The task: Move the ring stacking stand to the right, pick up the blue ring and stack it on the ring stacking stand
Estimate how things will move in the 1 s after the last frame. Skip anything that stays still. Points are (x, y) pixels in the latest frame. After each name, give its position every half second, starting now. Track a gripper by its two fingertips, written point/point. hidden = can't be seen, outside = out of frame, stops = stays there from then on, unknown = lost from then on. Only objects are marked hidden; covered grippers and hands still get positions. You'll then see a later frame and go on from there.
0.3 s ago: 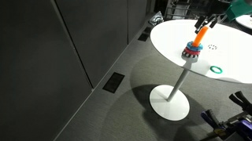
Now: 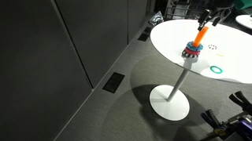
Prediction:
gripper: (213, 27)/(199, 31) (224, 19)/(210, 23) (234, 9)/(221, 12)

